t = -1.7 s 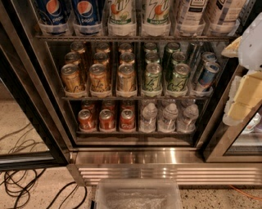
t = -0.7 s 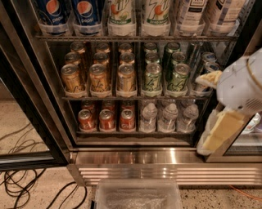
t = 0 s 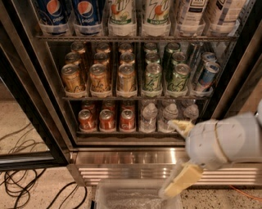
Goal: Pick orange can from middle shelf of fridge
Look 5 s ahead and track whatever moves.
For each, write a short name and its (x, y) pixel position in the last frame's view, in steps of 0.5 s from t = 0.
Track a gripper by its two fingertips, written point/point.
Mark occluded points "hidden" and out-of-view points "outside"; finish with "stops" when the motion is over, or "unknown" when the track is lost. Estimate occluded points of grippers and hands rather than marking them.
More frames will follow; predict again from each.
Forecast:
robot gripper with yellow fingers: (169, 122)/(162, 197) (154, 140)/(136, 206) (144, 140)/(117, 202) (137, 131)/(102, 192) (129, 122)/(86, 182) (127, 115)/(79, 170) (124, 109)/(72, 158) (122, 105)/(70, 151) (127, 106)/(74, 145) (122, 105)/(82, 130) (115, 102)/(87, 117)

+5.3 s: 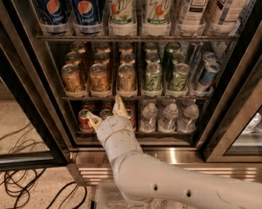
robot gripper with yellow fingers: (117, 96)/(88, 113) (119, 90)/(88, 107) (116, 87)/(87, 102) (113, 84)/(86, 99) (112, 81)/(85, 96) (111, 79)/(85, 93) (111, 78)/(85, 91) (112, 76)/(87, 88) (112, 72)/(87, 84) (111, 69)/(86, 80) (109, 68)/(86, 77)

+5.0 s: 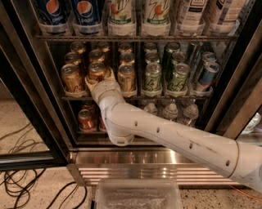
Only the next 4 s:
orange LaCroix can: (99, 76) (99, 77) (99, 78) (99, 78) (99, 77) (102, 64) (105, 51) (114, 46) (124, 64)
orange LaCroix can: (99, 64) (100, 64) (101, 65) (101, 65) (100, 65) (100, 72) (99, 78) stops
orange LaCroix can: (104, 54) (104, 55) (104, 56) (104, 56) (104, 56) hidden hidden hidden (102, 66)
robot gripper with yellow fingers: (109, 68)/(86, 77) (110, 69)/(87, 79) (110, 71)/(87, 81) (110, 72)/(87, 82) (110, 71)/(86, 81) (114, 57)/(89, 70) (119, 43)/(93, 59) (130, 39)/(98, 54) (139, 58)/(109, 72)

